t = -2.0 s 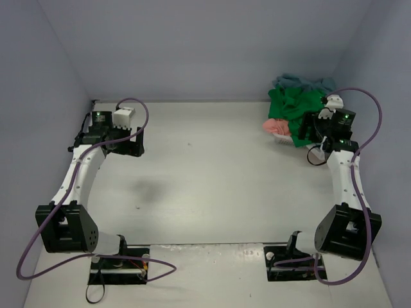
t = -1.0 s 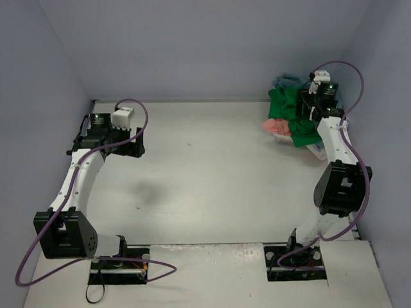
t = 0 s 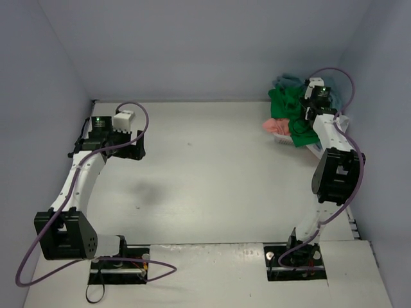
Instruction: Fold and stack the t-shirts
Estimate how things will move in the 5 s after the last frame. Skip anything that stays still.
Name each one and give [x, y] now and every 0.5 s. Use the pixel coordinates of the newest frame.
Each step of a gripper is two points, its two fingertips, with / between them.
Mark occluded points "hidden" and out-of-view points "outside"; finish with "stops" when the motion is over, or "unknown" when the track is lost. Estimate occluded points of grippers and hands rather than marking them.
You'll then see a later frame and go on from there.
green t-shirt: [297, 112] [288, 108] [264, 108] [235, 109] [230, 127] [198, 154] [194, 157] stops
robot's left gripper: [124, 151]/[144, 155] [124, 152]/[144, 155] [124, 152]/[144, 155] [123, 152]/[143, 155] [123, 153]/[143, 156] [122, 153]/[142, 156] [125, 152]/[145, 156] [151, 152]/[167, 161] [169, 132]/[182, 141] [176, 135]/[186, 141] [184, 142]/[189, 146]
robot's right gripper: [305, 116]/[305, 116] [289, 88]/[290, 88] [227, 92]/[227, 92] [245, 62]/[245, 61] [234, 85]/[235, 85] [186, 121]/[191, 114] [197, 140]/[208, 127] [202, 152]/[212, 138] [221, 145]/[231, 135] [230, 141]/[242, 132] [230, 143]/[240, 134]

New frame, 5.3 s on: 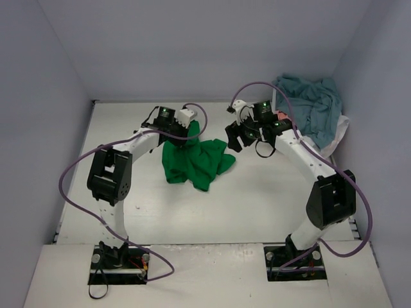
green t-shirt: [195, 158] [192, 156] [190, 156] [190, 157] [190, 156] [189, 156] [189, 154] [193, 148] [199, 136] [179, 146] [152, 170]
robot's left gripper: [186, 142]/[186, 142] [176, 116]/[176, 116] [168, 122]/[168, 122] [166, 123]/[166, 123] [165, 122]/[165, 122] [165, 122]/[165, 122] [161, 122]/[161, 122] [155, 122]/[155, 122] [146, 111]/[146, 111] [119, 100]/[119, 100] [111, 112]/[111, 112]
robot's right gripper: [230, 146]/[239, 138] [210, 168]/[218, 157] [192, 191]/[197, 179] [188, 195]/[192, 182] [192, 185]/[197, 176] [196, 182]/[197, 180] [201, 173]/[201, 173] [223, 103]/[223, 103] [247, 85]/[247, 85] [288, 63]/[288, 63] [266, 93]/[275, 86]

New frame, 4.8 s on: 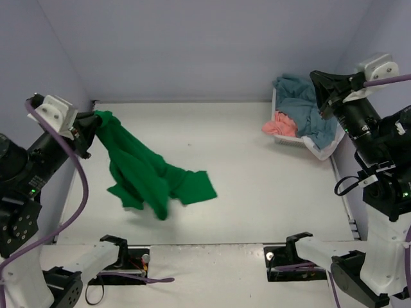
green t-shirt: [150, 172] [154, 168] [159, 164] [170, 159] [170, 152] [171, 146] [172, 140] [173, 139] [174, 139] stops
robot's left gripper: [108, 109]/[108, 109] [129, 96]/[129, 96] [152, 81]/[152, 81] [178, 82]/[178, 82] [174, 77]/[174, 77] [173, 76]/[173, 76] [172, 79]/[172, 79] stops
robot's right gripper: [309, 68]/[309, 68] [215, 141]/[222, 131] [197, 156]/[202, 144] [178, 169]/[182, 159] [172, 164]/[177, 155] [168, 155]/[175, 146] [174, 144]/[174, 144] [175, 144]/[184, 136] [167, 150]/[174, 145] [171, 149]/[172, 148] [168, 140]/[182, 132]

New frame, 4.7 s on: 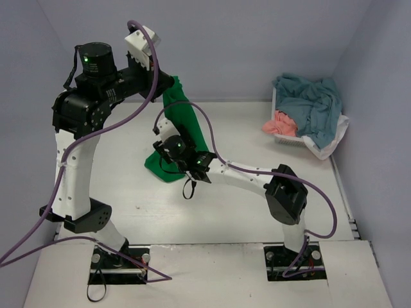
green t-shirt: [177, 139] [177, 139] [182, 137] [212, 128] [219, 139] [219, 168] [215, 176] [209, 177] [202, 175] [196, 173] [196, 173]
robot's left gripper: [175, 81]/[175, 81] [174, 81]/[174, 81] [173, 84]/[173, 84] [164, 92]/[164, 92] [156, 97]/[156, 97] [161, 144]/[161, 144] [180, 147]/[180, 147] [154, 138]/[154, 138] [143, 137]/[143, 137] [146, 141]/[146, 141] [147, 142]/[147, 142]
robot's right gripper: [169, 148]/[181, 140] [173, 135]/[184, 129] [182, 128]/[182, 128] [237, 95]/[237, 95] [229, 120]/[229, 120] [233, 138]/[233, 138] [209, 149]/[209, 149] [199, 136]/[202, 134] [206, 158]/[216, 149] [222, 181]/[232, 171] [224, 184]/[231, 178]

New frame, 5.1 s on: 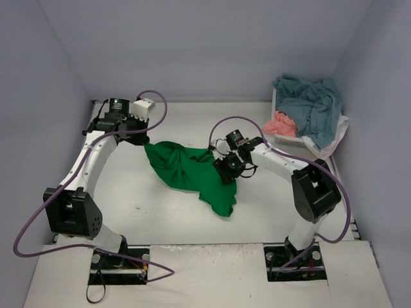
green t-shirt: [196, 173] [196, 171] [210, 138] [219, 138] [201, 167] [205, 172] [203, 171] [201, 170] stops
robot's left gripper: [147, 142]/[147, 142] [147, 142]/[147, 142] [144, 140]/[144, 140] [120, 129]/[120, 129] [103, 130]/[103, 130] [117, 136]/[117, 136] [132, 132]/[132, 132] [124, 131]/[138, 131] [121, 135]/[138, 141] [138, 178]/[150, 189] [143, 186]/[154, 196]
robot's right gripper: [225, 184]/[230, 179] [231, 160]/[231, 160] [261, 113]/[261, 113] [290, 106]/[290, 106] [289, 125]/[289, 125] [278, 115]/[278, 115] [251, 129]/[251, 129] [242, 126]/[253, 121] [237, 162]/[246, 149] [242, 194]/[247, 180] [244, 210]/[247, 198]

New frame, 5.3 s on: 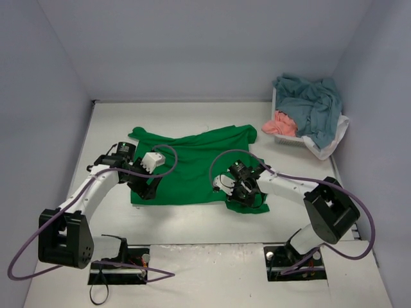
green t-shirt: [199, 169] [199, 168] [198, 167] [198, 167] [200, 159] [199, 145] [190, 151] [189, 157] [191, 157] [195, 155] [195, 163]
robot's left gripper: [144, 188]/[154, 198] [146, 196]/[154, 208] [142, 198]/[149, 212] [148, 194]/[149, 196] [147, 189]/[147, 189] [137, 129]/[137, 129] [120, 123]/[120, 123] [96, 110]/[96, 110] [97, 115]/[97, 115] [90, 113]/[90, 113] [132, 108]/[132, 108]
robot's right gripper: [245, 206]/[245, 206] [242, 203]/[242, 203] [240, 195]/[240, 195] [239, 195]/[239, 195] [242, 185]/[242, 185] [250, 134]/[250, 134] [272, 127]/[272, 127] [280, 110]/[280, 110] [292, 107]/[292, 107] [300, 106]/[300, 106] [254, 96]/[254, 96]

